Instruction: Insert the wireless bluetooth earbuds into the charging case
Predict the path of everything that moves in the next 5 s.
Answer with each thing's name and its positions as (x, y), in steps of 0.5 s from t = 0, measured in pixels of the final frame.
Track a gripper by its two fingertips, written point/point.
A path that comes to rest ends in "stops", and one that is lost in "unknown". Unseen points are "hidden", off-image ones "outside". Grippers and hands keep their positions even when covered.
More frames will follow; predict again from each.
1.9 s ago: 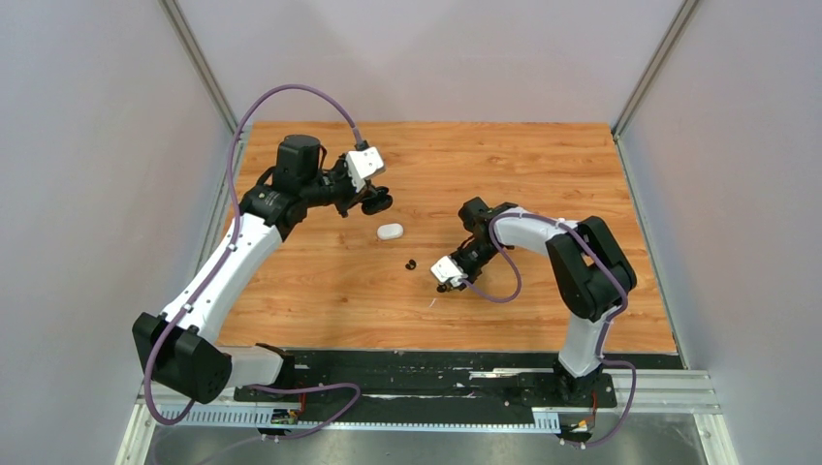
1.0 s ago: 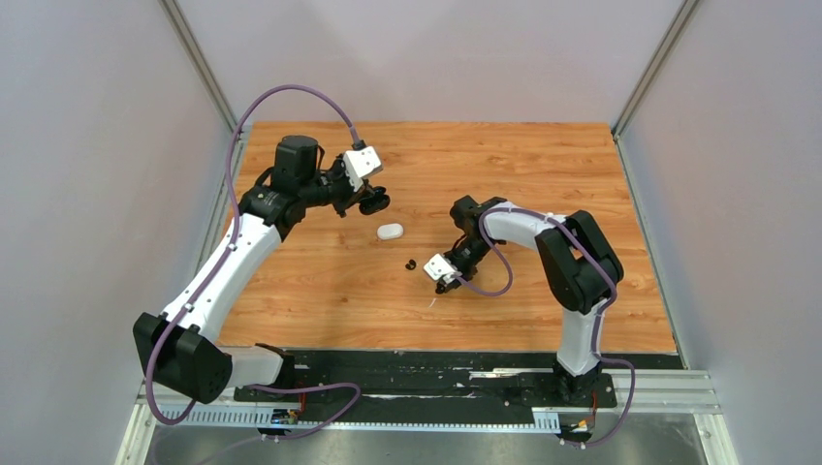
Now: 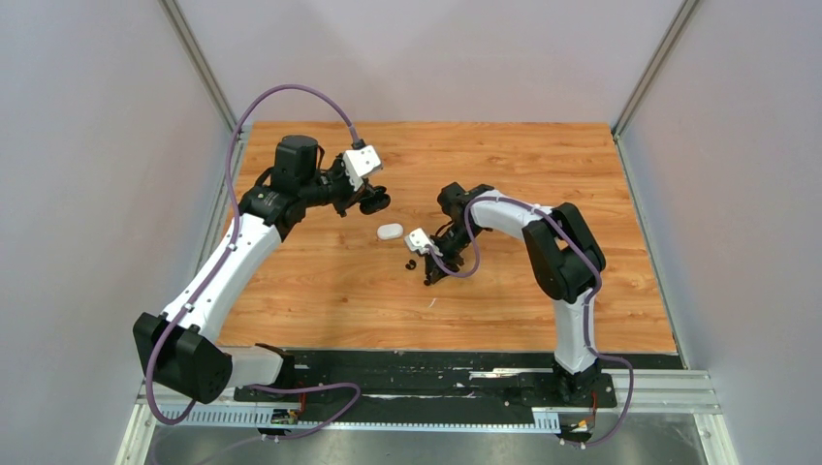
black charging case: (375, 202) (375, 202) (375, 202) (395, 196) (419, 191) (433, 194) stops
black earbud: (428, 281) (426, 281) (425, 280) (432, 234) (439, 185) (435, 186) hidden hidden hidden hidden hidden
robot's left gripper: (373, 191)/(373, 191) (373, 190)/(373, 190) (374, 190)/(374, 190) (384, 194)/(384, 194) (425, 181)/(425, 181) (436, 186)/(436, 186) (436, 185)/(436, 185) (435, 185)/(435, 185) stops
robot's right gripper: (431, 283)/(427, 276) (427, 283)/(423, 277) (426, 281)/(425, 279) (437, 233)/(437, 232) (442, 184)/(442, 183) (435, 188)/(435, 187) (437, 194)/(437, 193) (439, 193)/(439, 192) (439, 198)/(439, 197) (436, 201)/(436, 200) (432, 204)/(432, 201)

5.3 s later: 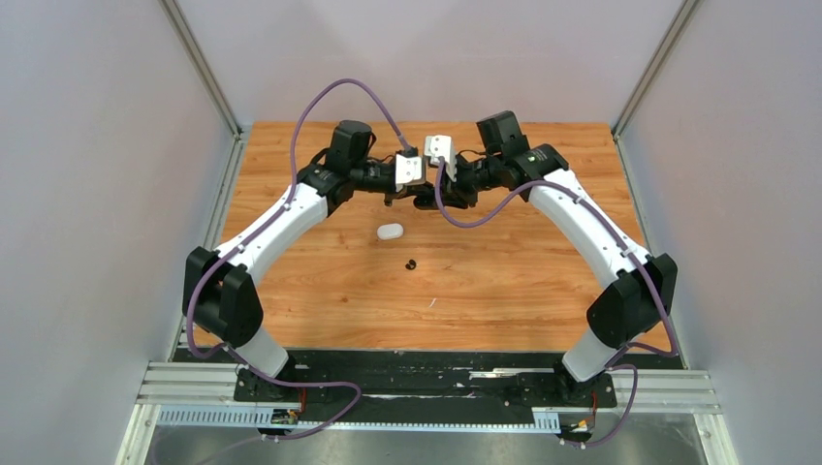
black charging case: (429, 198) (432, 198) (433, 198) (432, 198) (423, 196) (381, 195) (367, 202) stops
robot's left gripper: (433, 191)/(433, 191) (436, 190)/(436, 190) (436, 190)/(436, 190) (437, 189)/(437, 189) (429, 188)/(429, 188) (376, 185)/(376, 185) (365, 192)/(365, 192) stops
robot's right gripper: (433, 204)/(433, 197) (439, 198)/(441, 182) (443, 186)/(447, 172) (438, 191)/(441, 181) (446, 191)/(450, 179) (443, 236)/(442, 227) (424, 274)/(418, 264) (422, 275)/(415, 264) (418, 274)/(411, 263) (416, 272)/(409, 262) (412, 271)/(406, 263)

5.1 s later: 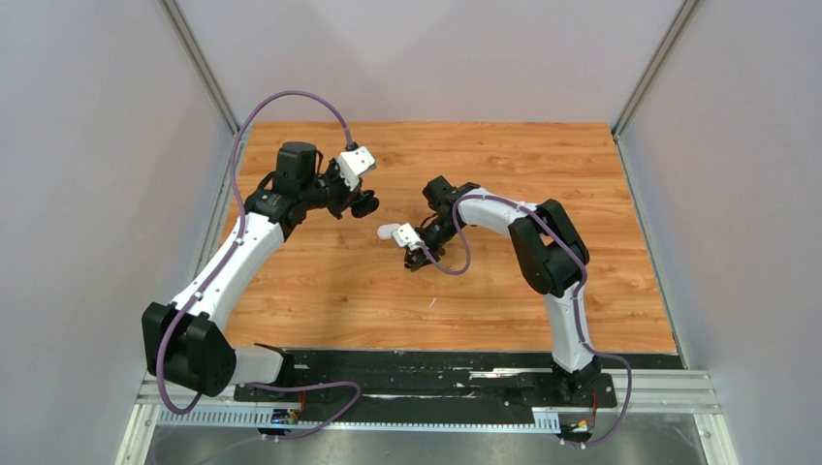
black charging case: (365, 204) (365, 204) (366, 206) (371, 203) (393, 184) (408, 177) (410, 180) (414, 185) stops
black earbud: (410, 265) (408, 265) (408, 257) (413, 239) (432, 184) hidden hidden hidden hidden hidden hidden
robot's left gripper: (362, 194)/(362, 194) (362, 195)/(362, 195) (362, 195)/(362, 195) (368, 197)/(368, 197) (397, 174)/(397, 174) (419, 171)/(419, 171) (419, 171)/(419, 171) (417, 177)/(417, 177) (416, 177)/(416, 177) (416, 178)/(416, 178) (417, 184)/(417, 184)
robot's right gripper: (412, 271)/(407, 263) (410, 270)/(405, 263) (405, 263)/(404, 260) (413, 242)/(413, 241) (424, 175)/(423, 174) (402, 186)/(402, 185) (401, 187)/(401, 186) stops

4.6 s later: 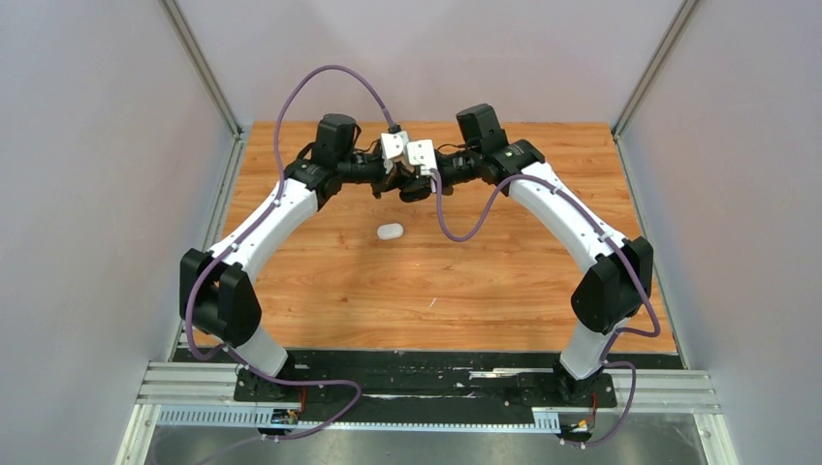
robot's right gripper: (404, 191)/(404, 189) (406, 196)/(405, 195) (408, 196)/(408, 194) (406, 198)/(405, 193) (406, 201)/(405, 185) (438, 199)/(453, 160) (419, 198)/(432, 175) (412, 190)/(424, 172) (412, 188)/(425, 173) (414, 188)/(426, 173) (443, 191)/(446, 172)

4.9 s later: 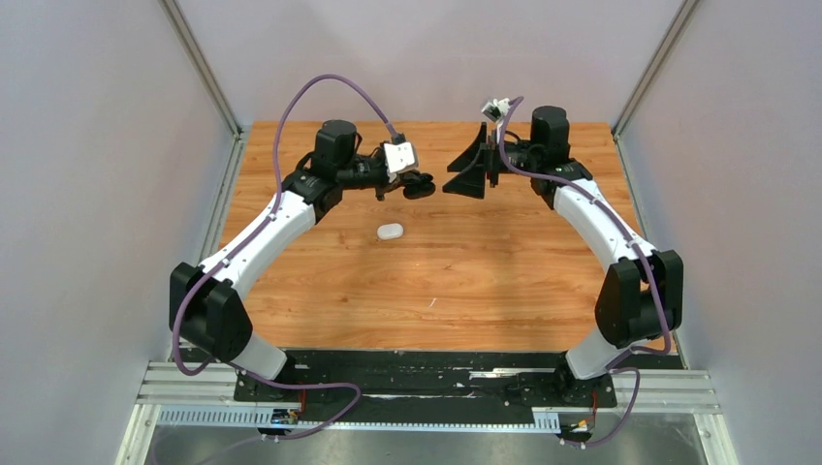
black charging case: (419, 186) (425, 170) (424, 170) (423, 169) (423, 169) (423, 167) (426, 165) (429, 163) (429, 169) (423, 174) (422, 174)
robot's left gripper: (420, 178)/(420, 178) (425, 159)/(425, 159) (426, 159)/(426, 159) (424, 154)/(425, 159) (418, 131)/(424, 164) (424, 159)/(426, 190) (420, 161)/(426, 190) (419, 156)/(426, 178) (405, 120)/(415, 152) (423, 154)/(425, 175) (421, 149)/(425, 169)
robot's right gripper: (442, 188)/(446, 169) (434, 186)/(432, 169) (429, 177)/(428, 170) (428, 174)/(428, 169) (428, 175)/(428, 170) (427, 170)/(427, 166) (428, 169)/(428, 167) (430, 167)/(429, 165) (437, 170)/(436, 166) (430, 177)/(428, 171) (429, 180)/(428, 173)

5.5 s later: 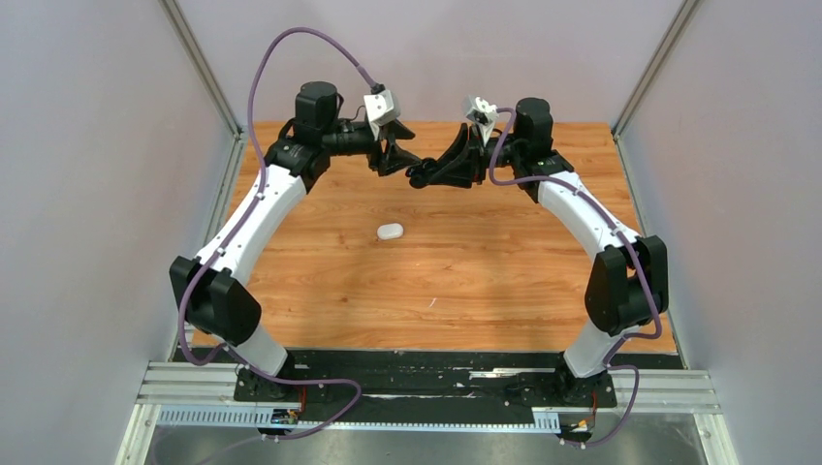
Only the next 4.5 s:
robot's left gripper: (414, 136)/(421, 159) (397, 128)/(409, 154) (394, 163)/(398, 185) (406, 152)/(419, 196) (411, 142)/(426, 181) (411, 139)/(426, 177) (409, 136)/(425, 177) (408, 146)/(419, 189) (399, 136)/(416, 175) (416, 141)/(426, 169)
robot's right gripper: (429, 180)/(427, 173) (428, 180)/(427, 173) (428, 182)/(427, 173) (423, 186)/(422, 175) (422, 187)/(421, 177) (422, 186)/(421, 175) (422, 184)/(421, 174) (422, 171)/(422, 164) (422, 166)/(422, 161) (421, 164)/(421, 160)

